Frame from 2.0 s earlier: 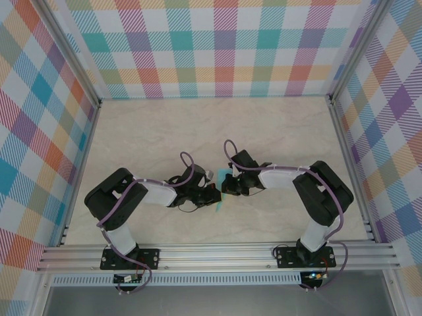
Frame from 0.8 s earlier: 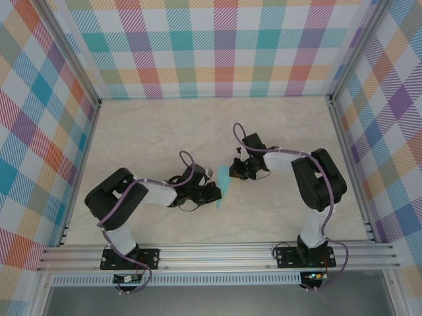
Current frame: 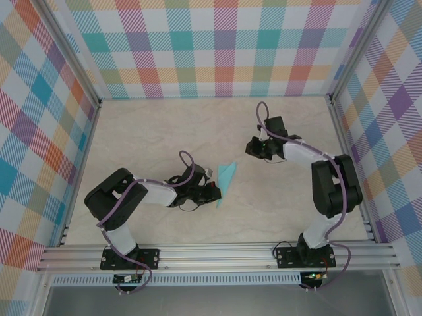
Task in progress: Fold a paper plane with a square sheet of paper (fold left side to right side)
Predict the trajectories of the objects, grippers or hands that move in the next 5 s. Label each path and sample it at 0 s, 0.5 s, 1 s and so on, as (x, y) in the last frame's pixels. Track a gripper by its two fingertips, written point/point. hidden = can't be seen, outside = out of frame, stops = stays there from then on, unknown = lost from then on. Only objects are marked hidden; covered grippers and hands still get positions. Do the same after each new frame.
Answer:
robot's left gripper: (221, 197)/(221, 197) (221, 197)/(221, 197) (221, 197)/(221, 197) (221, 198)/(221, 198) (223, 197)/(223, 197) (225, 203)/(225, 203) (222, 204)/(222, 204) (222, 203)/(222, 203) (220, 203)/(220, 203) (216, 203)/(216, 203) (210, 205)/(210, 205)
robot's right gripper: (246, 151)/(247, 152) (228, 171)/(229, 171) (239, 163)/(240, 163) (223, 169)/(225, 170) (225, 176)/(226, 177) stops

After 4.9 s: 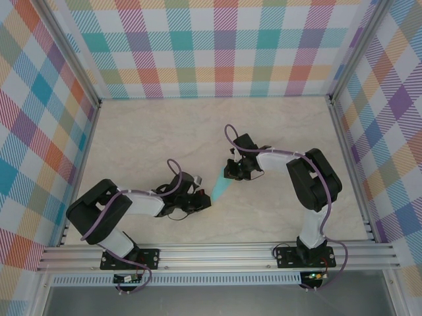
teal folded paper: (225, 181) (225, 181) (225, 181) (225, 181) (225, 181) (227, 182) (230, 183) (231, 184) (231, 184) (230, 176) (228, 164)
robot's left gripper: (211, 204)/(211, 204) (203, 203)/(203, 203) (193, 177)/(197, 176) (179, 172)/(192, 169) (174, 173)/(187, 170) (170, 173)/(184, 170) (168, 173)/(184, 170) (166, 173)/(186, 169) (170, 173)/(192, 171) stops
robot's right gripper: (227, 177)/(228, 177) (226, 176)/(228, 177) (232, 164)/(248, 167) (212, 181)/(234, 185) (222, 186)/(226, 186) (218, 177)/(218, 177) (235, 184)/(245, 184) (229, 191)/(241, 191) (229, 194)/(237, 194) (228, 194)/(234, 193) (227, 193)/(231, 193)

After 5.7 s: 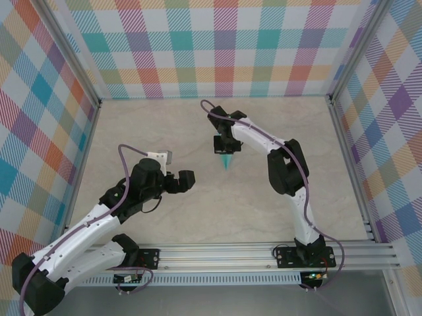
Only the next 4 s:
robot's left gripper: (171, 173)/(192, 174) (170, 176)/(192, 177) (170, 178)/(191, 178) (167, 179)/(189, 179) (155, 169)/(179, 168) (125, 156)/(149, 149) (129, 166)/(152, 162) (133, 158)/(155, 157) (134, 158)/(156, 156)
robot's right gripper: (225, 153)/(225, 153) (223, 158)/(225, 158) (221, 158)/(226, 158) (220, 158)/(225, 158) (220, 155)/(231, 153) (272, 155)/(297, 156) (277, 159)/(299, 160) (278, 151)/(299, 151) (278, 150)/(299, 150)

